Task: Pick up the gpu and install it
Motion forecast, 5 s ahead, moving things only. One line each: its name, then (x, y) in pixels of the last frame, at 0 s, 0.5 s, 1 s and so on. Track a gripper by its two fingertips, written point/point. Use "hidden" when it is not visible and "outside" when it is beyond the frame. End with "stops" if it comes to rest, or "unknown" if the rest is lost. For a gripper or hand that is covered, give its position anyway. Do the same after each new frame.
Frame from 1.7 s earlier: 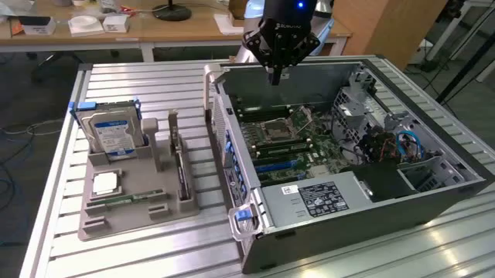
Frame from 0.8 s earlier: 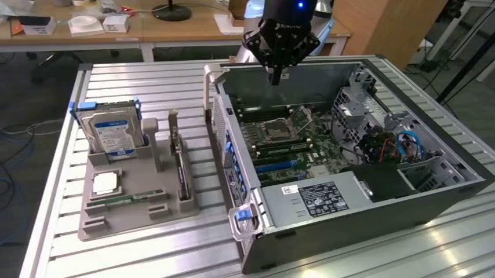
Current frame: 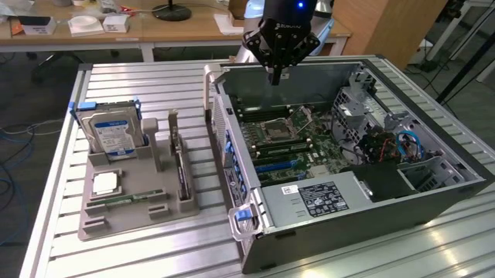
gripper: (273, 83)/(272, 83) (272, 84)/(272, 84) (266, 84)/(266, 84) (259, 85)/(259, 85) (254, 86)/(254, 86) (252, 86)/(251, 86) (247, 87)/(247, 87) (243, 88)/(243, 88) (240, 88)/(240, 88) (235, 89)/(235, 89) (230, 90)/(229, 90)

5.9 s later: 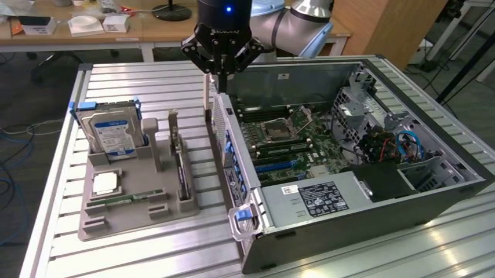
gripper: (221, 91)/(221, 91) (215, 91)/(215, 91) (209, 92)/(208, 92) (201, 93)/(200, 93) (192, 94)/(192, 94) (182, 95)/(182, 95) (179, 96)/(179, 96) (181, 96)/(177, 96) (187, 95)/(171, 96) stops

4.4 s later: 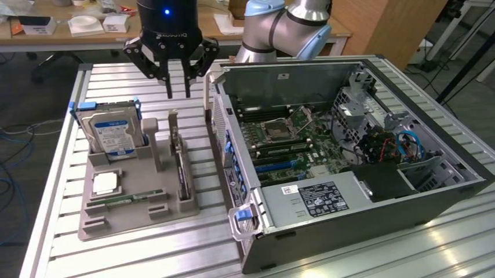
gripper: (187, 96)/(171, 96) (188, 98)/(169, 99) (189, 98)/(169, 99) (189, 98)/(169, 99) (189, 98)/(169, 99) (189, 100)/(169, 101) (189, 105)/(169, 106) (188, 109)/(168, 110) (188, 113)/(169, 114) (187, 117)/(168, 118) (187, 123)/(168, 124)

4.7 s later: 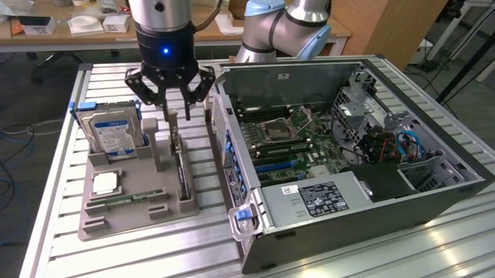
gripper: (187, 119)/(168, 120) (187, 125)/(168, 127) (188, 133)/(169, 134) (188, 137)/(169, 139) (188, 142)/(169, 143) (188, 144)/(169, 145) (188, 147)/(169, 149) (188, 150)/(170, 152) (187, 154)/(168, 156) (186, 157)/(168, 159) (186, 160)/(168, 162)

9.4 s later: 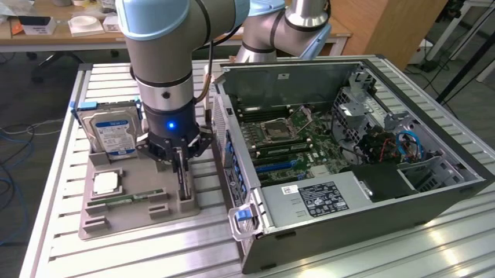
slim graphics card: (183, 172) (182, 171) (182, 170) (181, 168) (180, 164) (179, 157) (178, 148) (176, 139) (175, 130) (174, 119) (173, 114)
gripper: (185, 169)/(176, 170) (185, 169)/(176, 170) (185, 169)/(176, 170) (184, 166)/(176, 167) (184, 160)/(175, 162) (183, 154)/(174, 155) (182, 146)/(173, 147) (181, 137)/(172, 138) (180, 128)/(170, 129) (179, 118)/(169, 119) (179, 112)/(168, 113)

